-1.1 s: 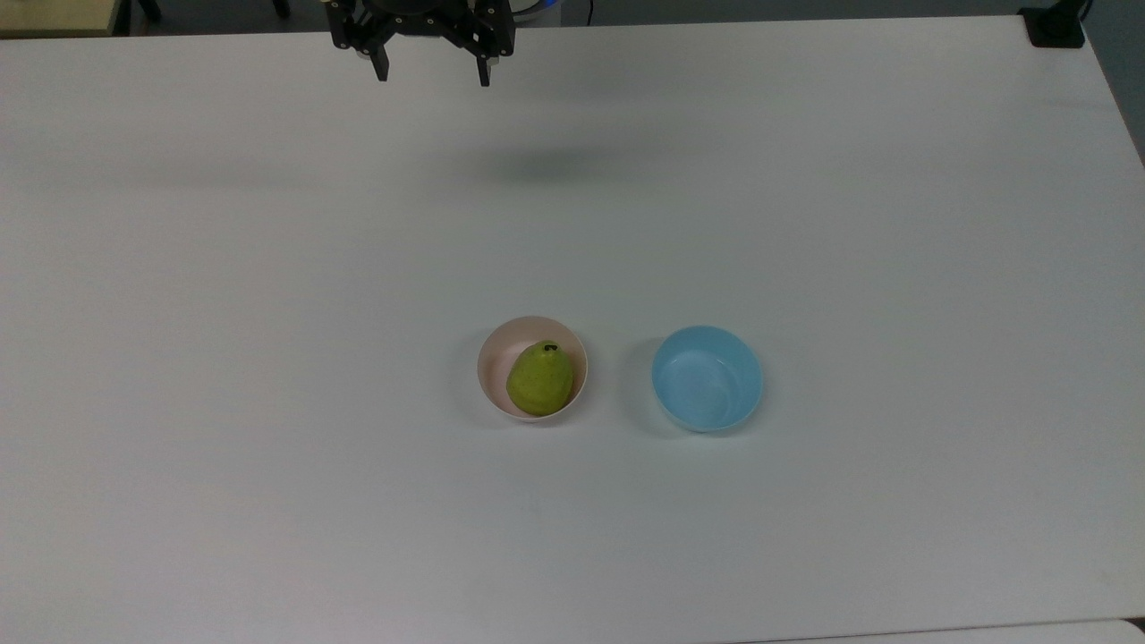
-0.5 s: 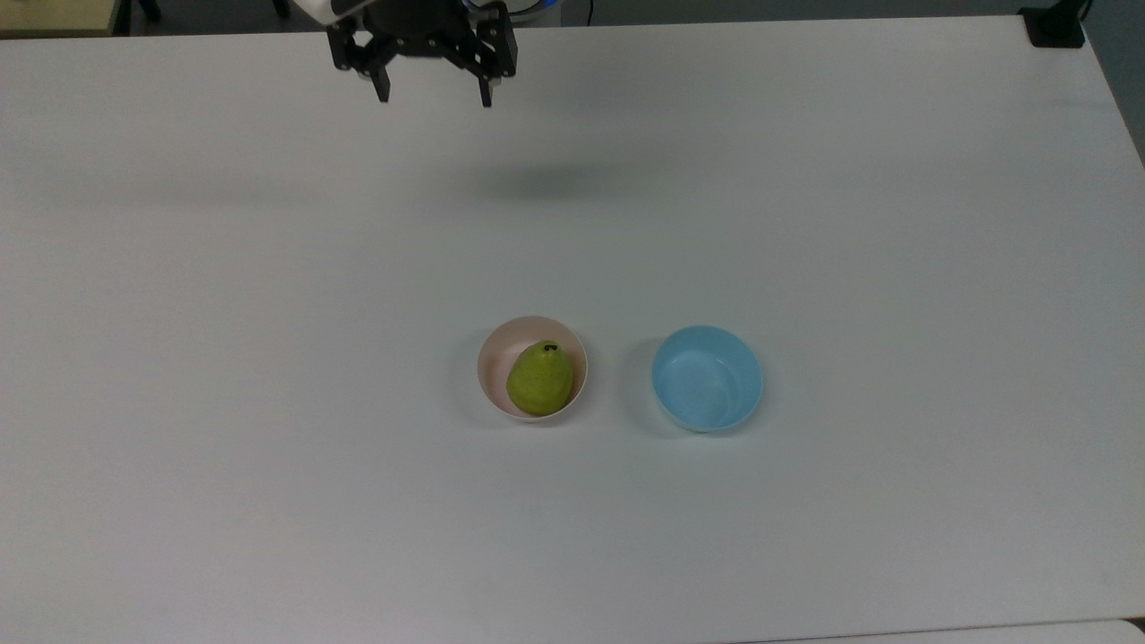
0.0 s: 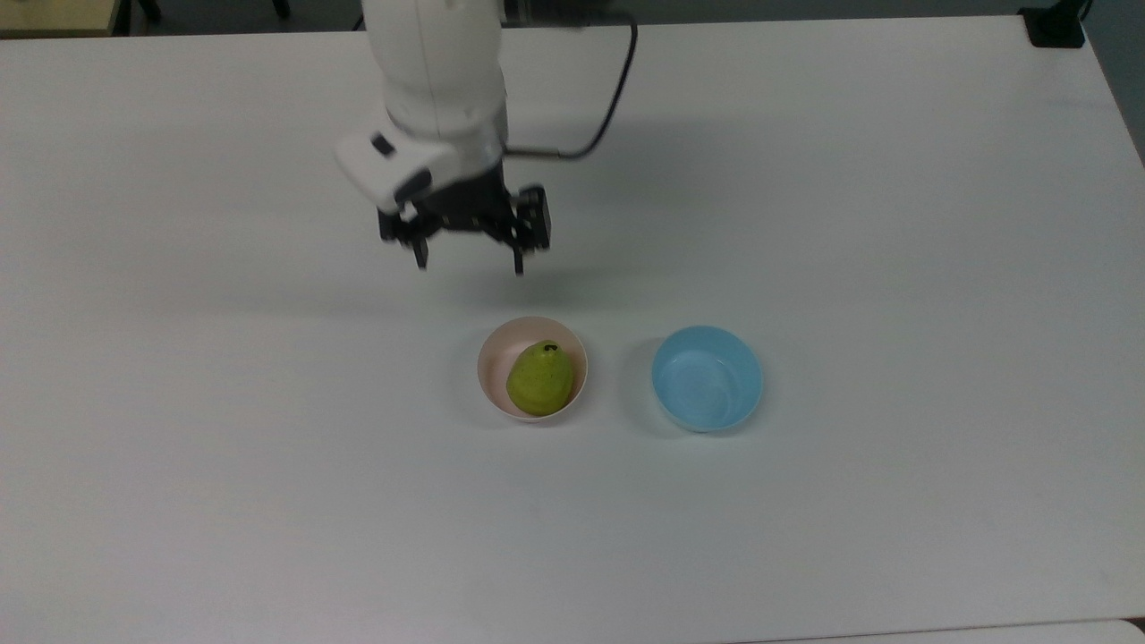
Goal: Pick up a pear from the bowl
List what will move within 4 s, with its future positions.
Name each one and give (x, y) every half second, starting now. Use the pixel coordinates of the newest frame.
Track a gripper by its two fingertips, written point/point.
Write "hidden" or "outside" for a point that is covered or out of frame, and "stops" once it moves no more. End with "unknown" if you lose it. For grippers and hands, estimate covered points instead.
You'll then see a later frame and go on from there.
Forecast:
green pear: (540, 379) (542, 388) (540, 391) (533, 375) (499, 280) (460, 179) (473, 230) (474, 249) (470, 249)
black robot gripper: (422, 268)/(519, 272) (477, 354)/(566, 359) (497, 379)/(579, 383) (494, 366)/(573, 370) (458, 273)/(540, 274) (419, 176)/(499, 172) (438, 227)/(509, 222) (430, 227)/(509, 224) (397, 165)/(494, 165)

